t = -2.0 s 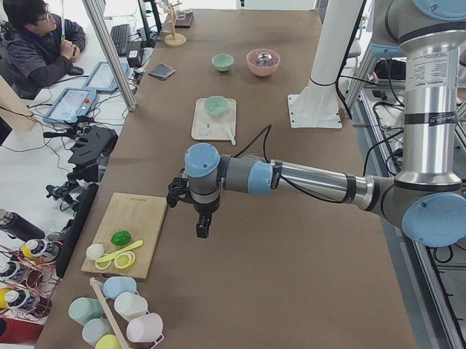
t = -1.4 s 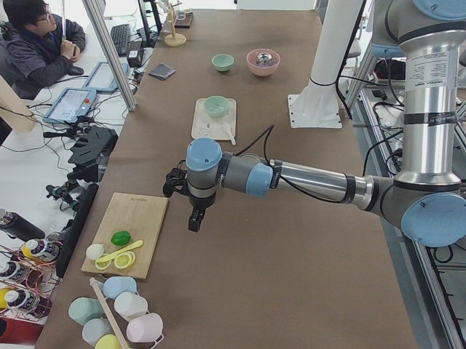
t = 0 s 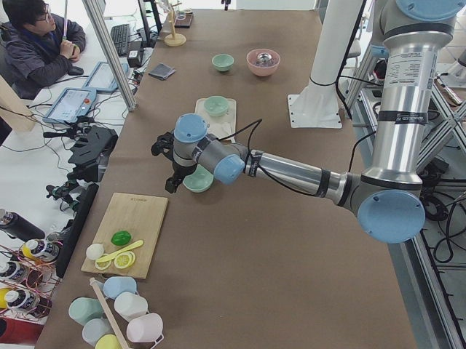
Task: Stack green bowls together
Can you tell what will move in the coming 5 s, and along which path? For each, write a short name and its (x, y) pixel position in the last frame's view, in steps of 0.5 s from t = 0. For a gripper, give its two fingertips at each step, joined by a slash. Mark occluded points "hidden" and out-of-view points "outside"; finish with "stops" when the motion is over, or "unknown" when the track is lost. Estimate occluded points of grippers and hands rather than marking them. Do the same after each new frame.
green bowl: (197, 180) (197, 180) (197, 180) (197, 180) (197, 180) (197, 180) (197, 180) (197, 179) (197, 179) (198, 177) (203, 152)
robot's left gripper: (173, 191)/(189, 173) (183, 194)/(194, 176) (191, 195)/(197, 177) (192, 197)/(198, 181) (192, 196)/(197, 183) (194, 192)/(197, 186) (195, 192)/(197, 186) (194, 191)/(196, 187) (194, 191)/(195, 188) (194, 189)/(194, 188) (194, 166)/(194, 165)
robot's right gripper: (226, 10)/(222, 4) (224, 23)/(223, 17) (224, 31)/(224, 24) stops

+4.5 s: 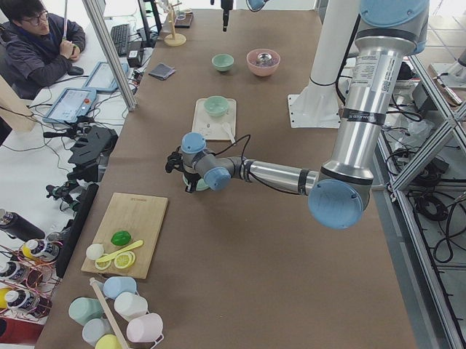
green bowl: (197, 178) (203, 153) (209, 127) (215, 102) (217, 95) (217, 96) (217, 98) (217, 100) stops
robot's left gripper: (194, 189)/(194, 188) (194, 167)/(194, 166) (201, 131)/(202, 130) (214, 110)/(214, 110) (219, 103)/(219, 102) (219, 105)/(219, 104) (218, 106)/(218, 106) (218, 107)/(218, 106) (217, 108)/(217, 107) stops

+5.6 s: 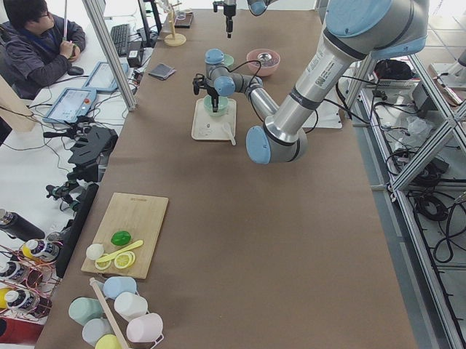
robot's left gripper: (215, 111)/(215, 109) (213, 112)/(214, 100) (205, 114)/(208, 101) (180, 142)/(190, 128) (186, 202)/(196, 185) (188, 211)/(197, 193) stops
robot's right gripper: (229, 38)/(227, 32) (228, 38)/(227, 32) (224, 37)/(223, 30) (220, 38)/(219, 30) (217, 46)/(218, 38) (221, 55)/(222, 48) (224, 58)/(225, 53) stops

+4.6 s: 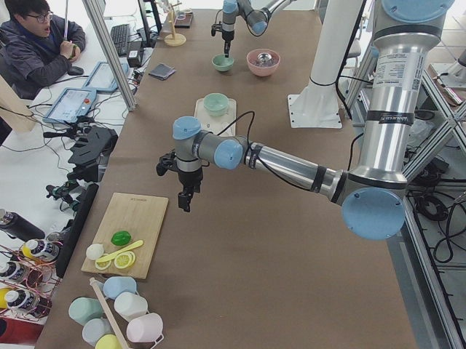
green bowl: (223, 63) (224, 63) (225, 64) (221, 70) (218, 75) (214, 84) (212, 92) (214, 94) (215, 96) stops
robot's right gripper: (226, 58)/(227, 56) (226, 57)/(226, 56) (225, 57)/(225, 56) (217, 58)/(218, 58) (216, 65)/(216, 65) (215, 78)/(215, 77) (214, 85)/(214, 85) (216, 87)/(216, 87) stops

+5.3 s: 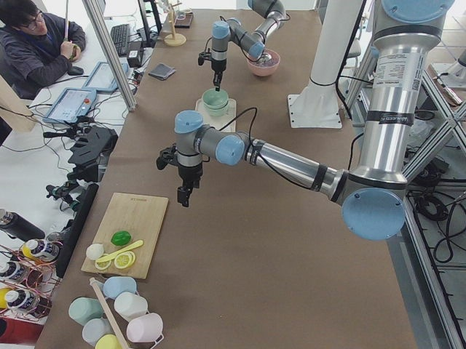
robot's left gripper: (186, 205)/(196, 188) (186, 205)/(196, 188) (186, 205)/(196, 188) (186, 205)/(196, 188) (187, 207)/(197, 189) (196, 208)/(203, 190) (201, 223)/(206, 202) (211, 253)/(217, 227) (217, 252)/(220, 226) (212, 244)/(215, 218) (205, 246)/(211, 221)
robot's right gripper: (216, 92)/(216, 91) (217, 93)/(217, 93) (218, 93)/(218, 93) (217, 95)/(218, 93) (213, 89)/(217, 83) (203, 72)/(208, 66) (203, 47)/(205, 40) (219, 29)/(219, 22) (232, 15)/(232, 8) (236, 9)/(236, 2) (236, 8)/(236, 1)

